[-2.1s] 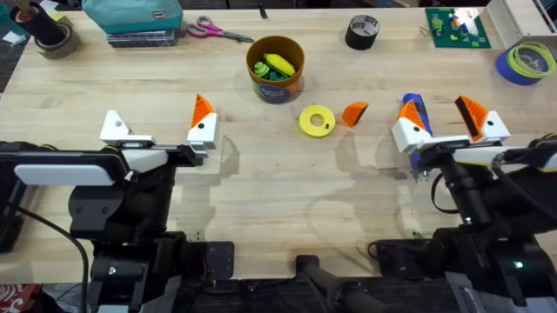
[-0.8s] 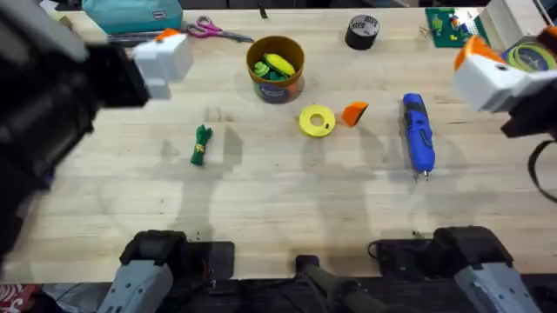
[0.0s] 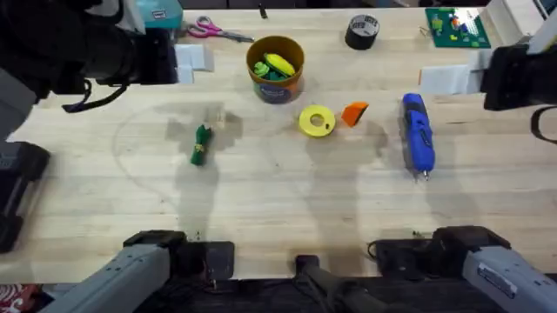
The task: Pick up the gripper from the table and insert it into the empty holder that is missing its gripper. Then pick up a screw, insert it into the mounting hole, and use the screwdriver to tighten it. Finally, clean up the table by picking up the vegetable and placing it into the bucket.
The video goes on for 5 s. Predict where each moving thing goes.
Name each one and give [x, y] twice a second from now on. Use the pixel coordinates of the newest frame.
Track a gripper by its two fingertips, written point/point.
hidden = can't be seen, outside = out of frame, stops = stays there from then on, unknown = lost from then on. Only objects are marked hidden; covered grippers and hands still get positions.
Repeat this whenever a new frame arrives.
left gripper: [120, 59]/[210, 63] [137, 108]/[216, 112] [158, 133]/[223, 136] [169, 139]/[220, 144] [189, 137]/[199, 145] [187, 113]/[199, 121] [172, 66]/[188, 71] [157, 48]/[204, 54] [139, 30]/[238, 37] [104, 21]/[230, 30] [78, 29]/[215, 33]

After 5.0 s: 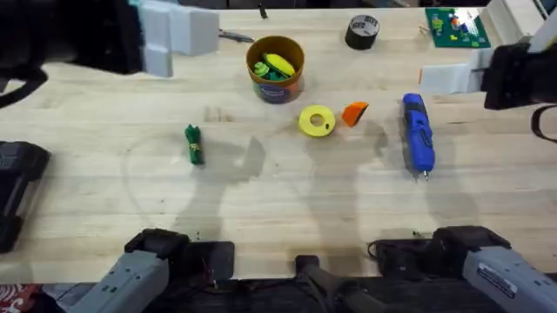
left gripper: [78, 29]/[215, 33] [66, 47]/[195, 45] [80, 56]/[196, 52] [107, 68]/[211, 72] [138, 82]/[234, 95] [159, 88]/[250, 110] [187, 96]/[269, 136] [212, 110]/[281, 161] [222, 118]/[285, 173] [226, 121]/[285, 178] [229, 123]/[287, 183]

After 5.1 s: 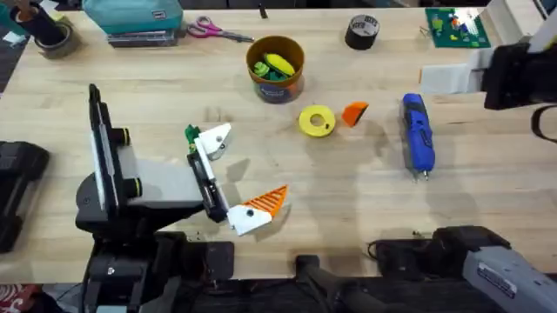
orange gripper fingertip: [354, 113] [354, 113] [354, 113] [354, 113] [354, 113] [354, 113] [354, 113] [354, 113] [354, 113] [356, 112] [366, 103]
right gripper: [420, 76]/[503, 74] [420, 76]/[503, 74] [421, 76]/[505, 72] [406, 79]/[487, 66] [380, 88]/[449, 64] [376, 93]/[436, 66] [359, 105]/[407, 80] [343, 117]/[381, 96] [344, 114]/[374, 97] [353, 111]/[362, 106] [364, 101]/[373, 99]

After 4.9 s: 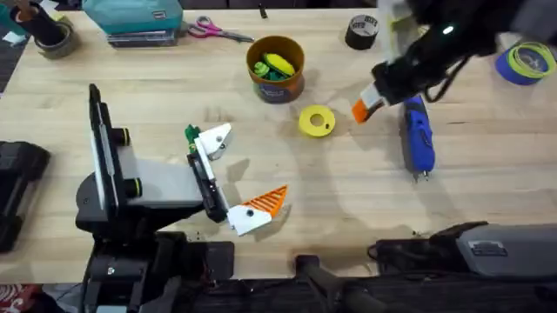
orange gripper fingertip: [364, 109] [373, 81] [340, 64] [296, 55] [287, 66] [291, 96] [292, 123] [291, 122] [289, 124] [286, 132] [280, 136]
right gripper: [362, 107]/[371, 103] [372, 79]/[382, 79] [339, 61]/[348, 66] [301, 52]/[308, 58] [296, 63]/[300, 70] [301, 92]/[305, 100] [301, 117]/[304, 126] [300, 117]/[303, 126] [298, 119]/[301, 127] [295, 126]/[298, 134] [289, 130]/[293, 140]

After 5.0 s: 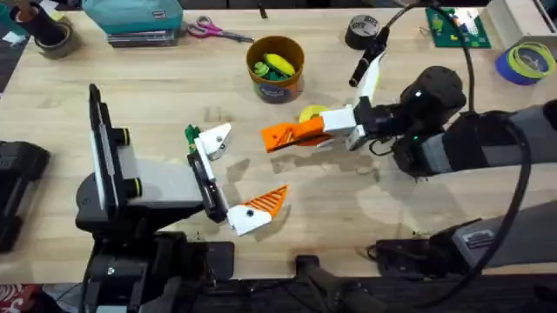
orange gripper fingertip: [280, 136] [267, 141] [262, 140] [257, 140] [255, 143] [252, 147] [251, 146] [248, 145] stops
right gripper: [289, 130]/[293, 140] [277, 134]/[281, 143] [272, 133]/[276, 143] [267, 133]/[272, 144] [264, 136]/[269, 146] [261, 140]/[265, 150] [261, 139]/[265, 150] [258, 138]/[263, 148] stops

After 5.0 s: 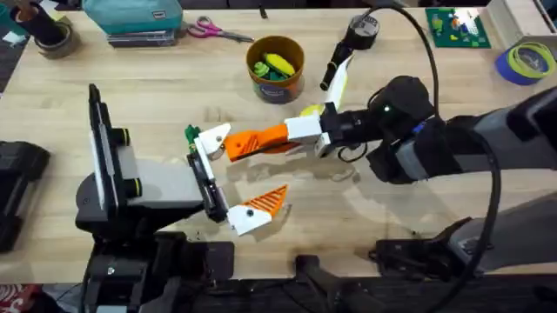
orange gripper fingertip: [245, 144] [242, 144] [235, 142] stops
left gripper: [230, 123]/[287, 184] [229, 123]/[287, 183] [228, 123]/[286, 183] [228, 122]/[286, 182] [227, 122]/[285, 182] [261, 136]/[286, 184] stops
right gripper: [254, 137]/[259, 148] [252, 137]/[256, 148] [245, 136]/[249, 146] [240, 134]/[245, 145] [235, 132]/[240, 143] [231, 129]/[243, 145] [251, 116]/[262, 135] [271, 103]/[281, 124] [291, 90]/[299, 114] [322, 82]/[356, 91] [353, 75]/[412, 69]

